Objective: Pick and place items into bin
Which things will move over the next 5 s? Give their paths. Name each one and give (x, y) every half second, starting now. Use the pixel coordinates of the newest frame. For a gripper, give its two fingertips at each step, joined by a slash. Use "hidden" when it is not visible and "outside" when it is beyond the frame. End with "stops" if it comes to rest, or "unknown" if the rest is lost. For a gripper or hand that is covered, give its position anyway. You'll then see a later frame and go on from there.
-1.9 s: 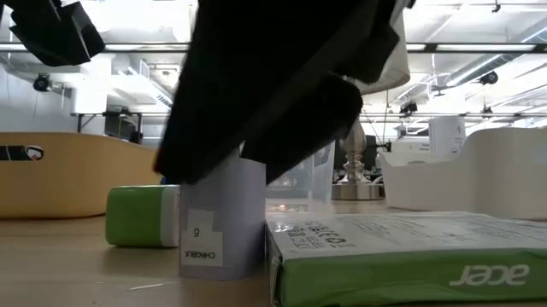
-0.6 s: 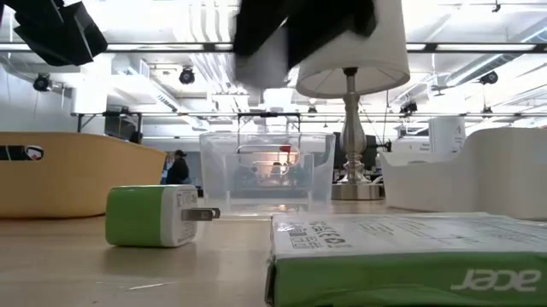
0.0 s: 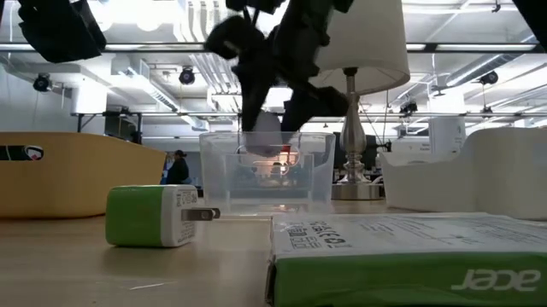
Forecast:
lavender charger block: (264, 135) (278, 177) (285, 197) stops
green and white charger: (154, 217) (154, 217) (153, 216) (152, 216) (168, 166) (214, 41) (231, 136) (243, 193) stops
robot's left gripper: (94, 50)/(73, 13) (90, 56)/(69, 22) (91, 53)/(67, 20) (91, 53)/(66, 20) (91, 54)/(66, 21) (91, 53)/(66, 20) (91, 53)/(67, 20) (72, 49)/(39, 10) outside (335, 77)/(345, 20) (360, 85)/(361, 83)
robot's right gripper: (245, 134)/(273, 148) (222, 33)/(249, 68) (126, 97)/(181, 125) (110, 210)/(174, 201) (135, 226)/(168, 220) (201, 51)/(218, 63) (260, 127)/(270, 126) (288, 50)/(287, 68) outside/(521, 30) outside outside

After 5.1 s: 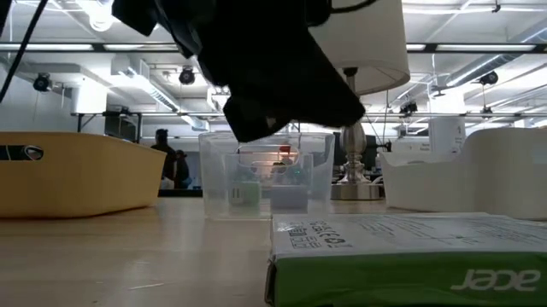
green and white Acer box: (427, 255) (427, 255) (415, 251) (407, 249) (408, 250) (407, 251) (409, 252) (417, 255) (425, 260) (418, 258) (437, 224)
robot's left gripper: (357, 117)/(358, 115) (320, 185)/(320, 184) (285, 217)/(285, 217) (236, 258)/(236, 258) (251, 250)/(251, 249) (303, 171)/(303, 171) (304, 203)/(304, 203) (306, 226)/(306, 226) (343, 171)/(343, 171) (305, 232)/(305, 232) (332, 192)/(332, 192)
robot's right gripper: outside outside outside outside outside/(529, 131) outside/(466, 174) outside/(473, 155) outside/(456, 152) outside/(453, 209) outside/(456, 211) outside/(447, 203)

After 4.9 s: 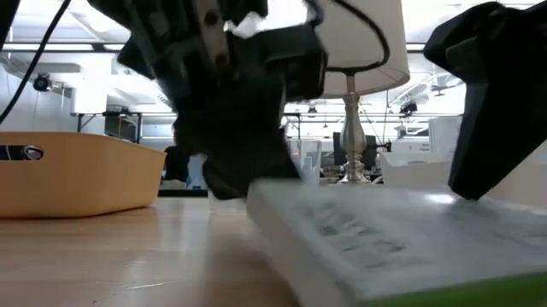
green and white Acer box: (423, 251) (494, 116) (228, 223) (158, 256) (165, 256) (208, 255) (223, 255) (229, 254) (242, 253) (255, 252) (284, 217)
robot's left gripper: (316, 218)/(317, 218) (389, 91)/(389, 90) outside (213, 150)/(212, 150) (46, 262)/(45, 262) (90, 278)/(89, 278) (132, 266)/(131, 266) (159, 247)/(159, 247) (147, 212)/(146, 212) (153, 211)/(153, 211) (173, 234)/(173, 234)
robot's right gripper: outside/(450, 208) (526, 207)/(441, 171) (451, 99)/(407, 93) (454, 100)/(424, 110) (300, 89)/(319, 121) (271, 167)/(307, 187) (300, 208)/(320, 215) (324, 244)/(336, 247) (340, 256)/(350, 258) (359, 270)/(368, 269) (394, 294)/(400, 291)

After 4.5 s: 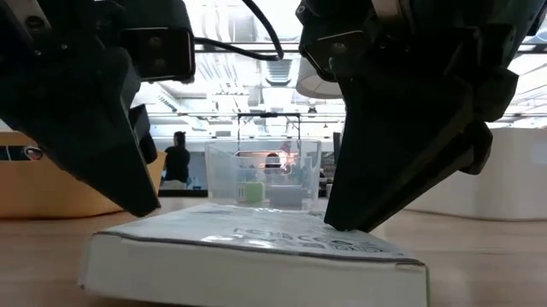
green and white Acer box: (255, 252) (284, 217) (313, 181) (344, 185) (376, 217) (408, 249) (419, 256) (426, 256) (432, 256) (433, 232) (429, 235)
robot's left gripper: (153, 211)/(153, 211) (173, 234)/(173, 234) (254, 176)/(254, 176) (274, 154)/(274, 153) (296, 131)/(296, 130) (322, 115)/(322, 115) (290, 174)/(290, 173) (290, 203)/(290, 202) (322, 217)/(323, 217) (304, 262)/(305, 261) (292, 278)/(292, 277)
robot's right gripper: (359, 270)/(368, 269) (394, 294)/(400, 291) (391, 271)/(397, 268) (414, 155)/(417, 160) (383, 26)/(376, 76) (447, 16)/(394, 63) outside/(512, 113) outside outside outside (458, 104)/(493, 149)

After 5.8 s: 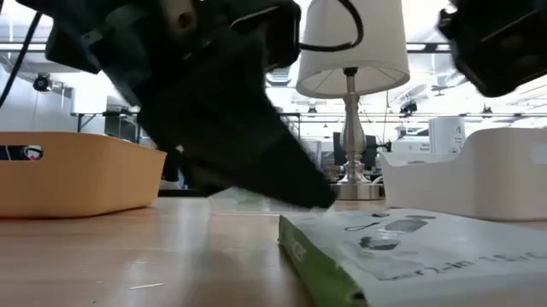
green and white Acer box: (427, 258) (395, 263) (319, 262) (288, 261) (286, 263) (231, 158) (335, 164) (345, 134) (473, 53) (465, 89) (451, 166)
robot's left gripper: (330, 196)/(331, 196) (255, 275)/(255, 275) (201, 259)/(201, 259) (168, 198)/(167, 198) (183, 260)/(182, 260) (190, 263)/(190, 262) (226, 239)/(226, 239) (228, 234)/(228, 233) (264, 96)/(264, 95) (260, 41)/(261, 37) (237, 40)/(238, 7)
robot's right gripper: outside outside (386, 228)/(445, 271) (326, 229)/(377, 262) (299, 214)/(354, 255) (224, 79)/(279, 137) (226, 143)/(279, 184) (320, 159)/(327, 165) (496, 30)/(504, 33) (456, 99)/(462, 101) (456, 117)/(478, 123)

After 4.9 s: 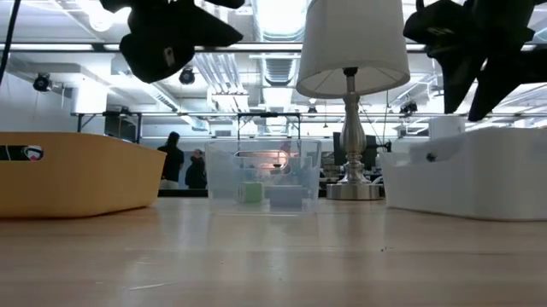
flat white box: hidden hidden hidden hidden (4, 230) (106, 239) (120, 239) (120, 238) (120, 236) (114, 233) (90, 229)
orange plastic bin: (64, 174) (64, 174) (64, 174) (64, 174) (64, 174) (64, 174) (64, 174) (67, 174) (80, 172) (91, 172) (91, 174)
robot's left gripper: (241, 34)/(242, 2) (231, 50)/(232, 18) outside outside outside outside (38, 153)/(12, 140) (142, 163)/(134, 159) (128, 201)/(117, 198) (161, 139)/(154, 132) (114, 150)/(109, 147)
robot's right gripper: (449, 117)/(468, 124) (438, 89)/(455, 96) (387, 40)/(398, 66) (310, 41)/(327, 76) (301, 34)/(319, 65) (350, 48)/(360, 70) (416, 107)/(382, 129) (249, 162)/(241, 132) (173, 248)/(185, 186) (197, 237)/(202, 180) (251, 230)/(246, 181)

